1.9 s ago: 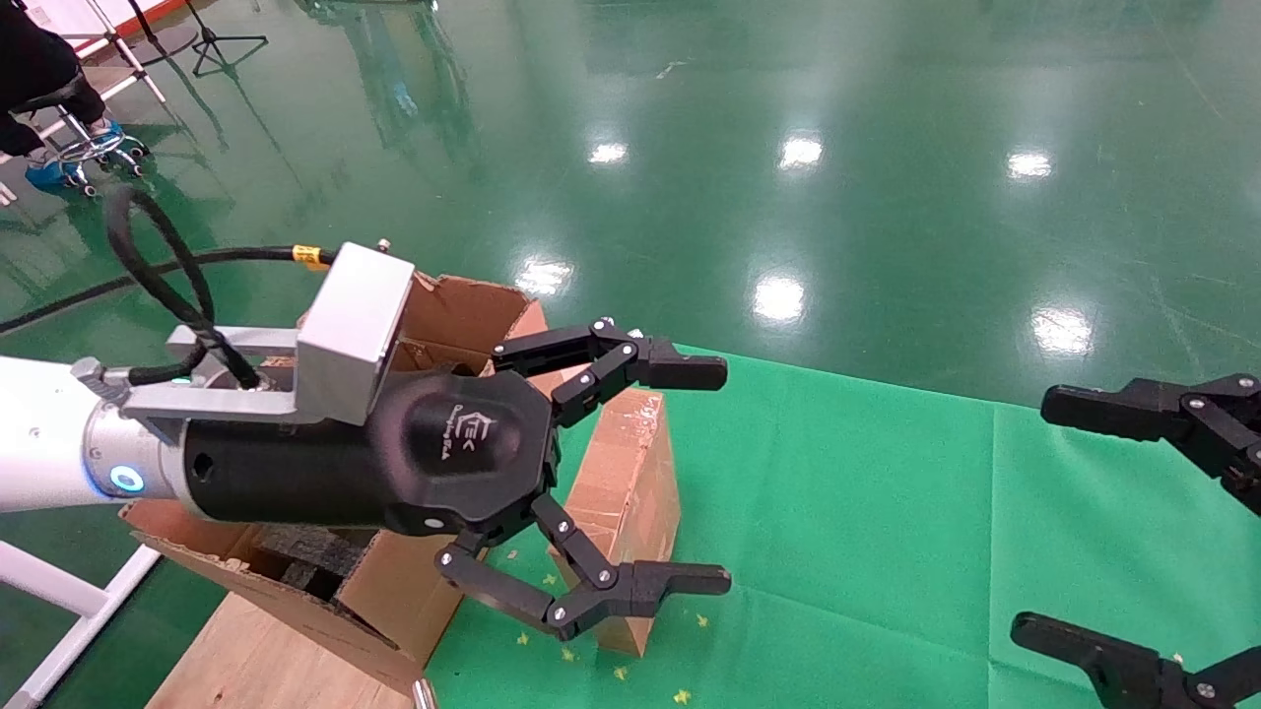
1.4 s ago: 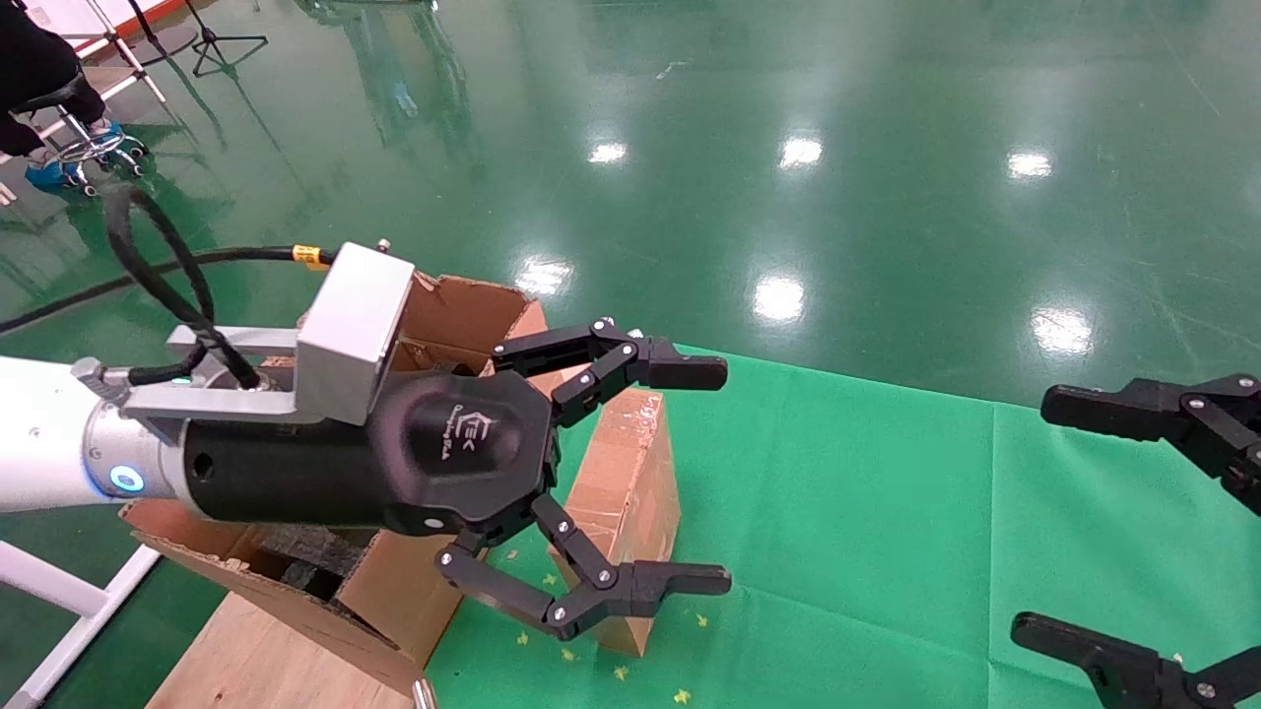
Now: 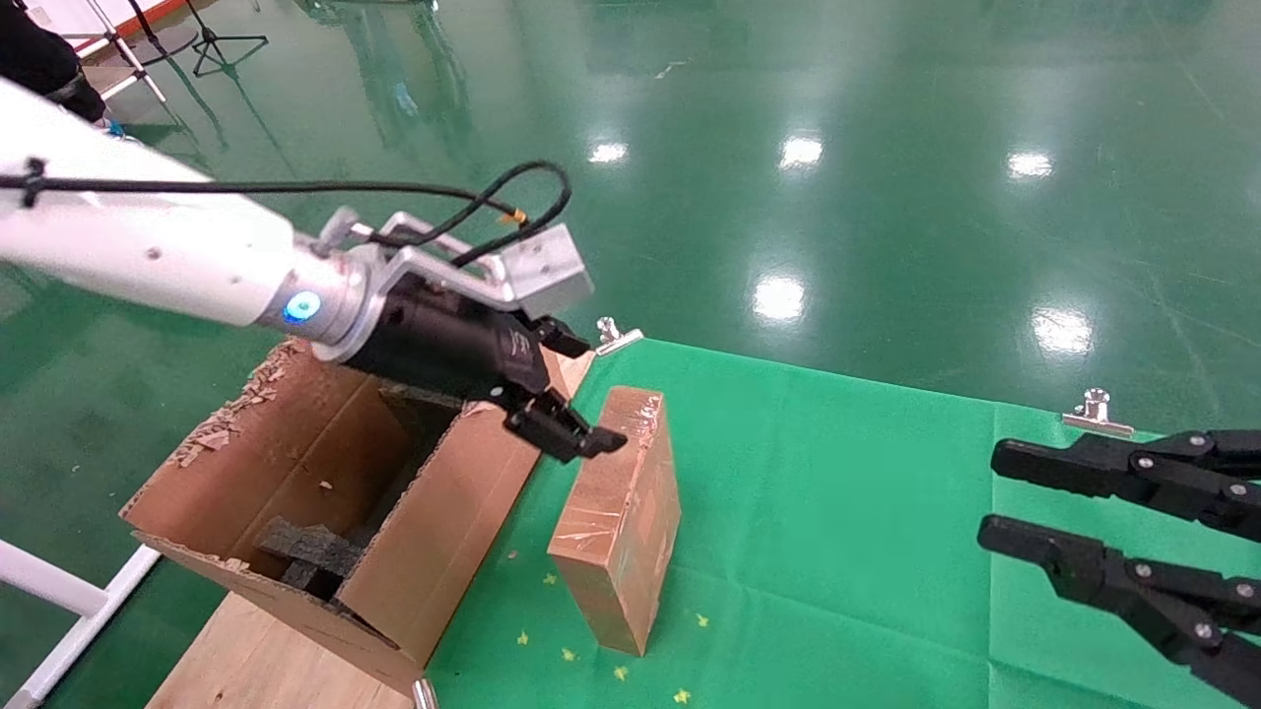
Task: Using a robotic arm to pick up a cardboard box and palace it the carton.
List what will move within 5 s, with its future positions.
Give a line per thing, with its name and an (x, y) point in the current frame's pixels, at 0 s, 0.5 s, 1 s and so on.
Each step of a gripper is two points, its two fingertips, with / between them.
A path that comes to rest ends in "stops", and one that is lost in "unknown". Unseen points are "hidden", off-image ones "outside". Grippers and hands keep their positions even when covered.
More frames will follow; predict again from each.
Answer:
small taped cardboard box: (619, 518) (619, 518) (619, 518) (619, 518) (616, 517) (603, 512) (562, 406) (329, 299) (318, 347) (308, 395) (297, 443)
large open carton: (357, 481) (357, 481) (357, 481) (357, 481) (357, 481) (357, 481) (357, 481) (357, 481) (347, 476) (338, 471) (329, 467)
robot's left gripper: (655, 487)/(630, 404) (677, 487)/(628, 428) (692, 480)/(635, 435) (692, 477)/(634, 434) (691, 476)/(639, 437) (685, 468)/(653, 444) (606, 336)/(587, 321) (402, 267)/(384, 253) (348, 357)/(331, 346) (324, 384)/(307, 374) (335, 391)/(318, 381)

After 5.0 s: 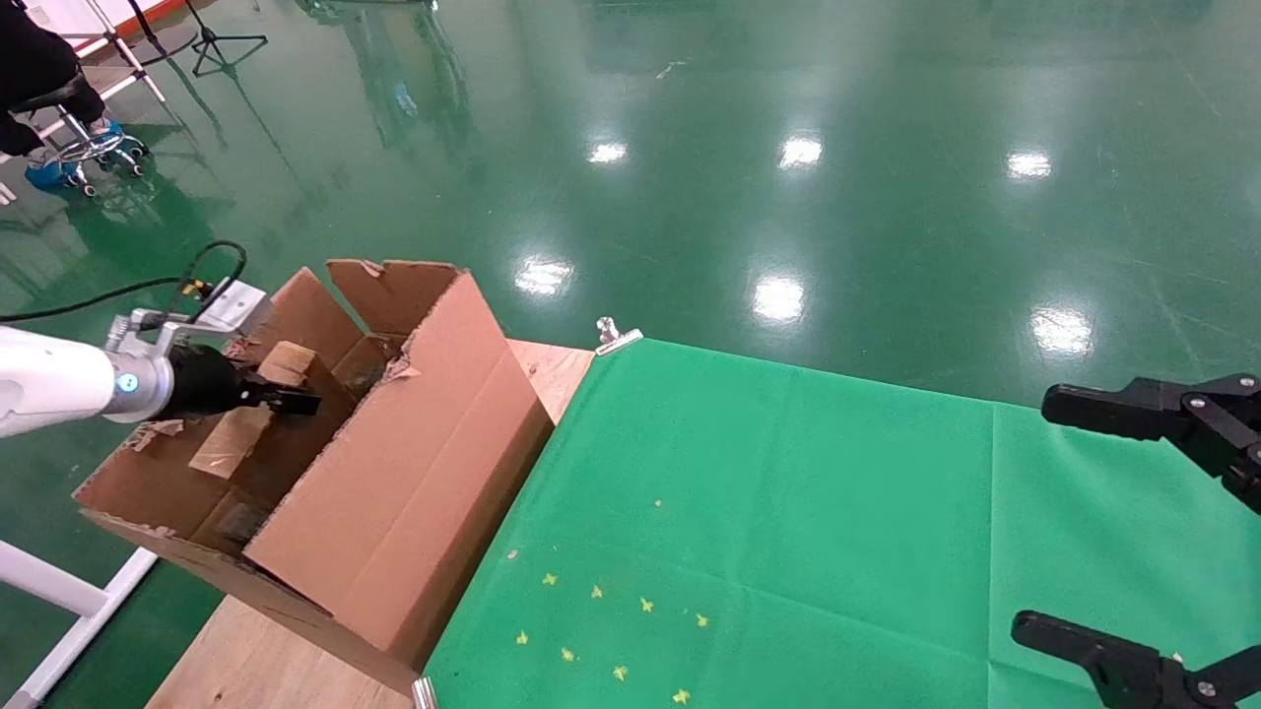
small taped cardboard box: (297, 443) (305, 444) (313, 447) (360, 485) (388, 508) stops
large open carton: (329, 467) (340, 473) (349, 479) stops
robot's left gripper: (335, 391)/(318, 381) (340, 393)/(321, 382) (346, 394)/(311, 374) (403, 347)/(355, 320) (420, 297)/(370, 264) (491, 290)/(446, 249) (585, 309)/(548, 250) (681, 386)/(653, 290) (769, 596)/(763, 411) outside/(796, 482) (786, 688)/(788, 462)

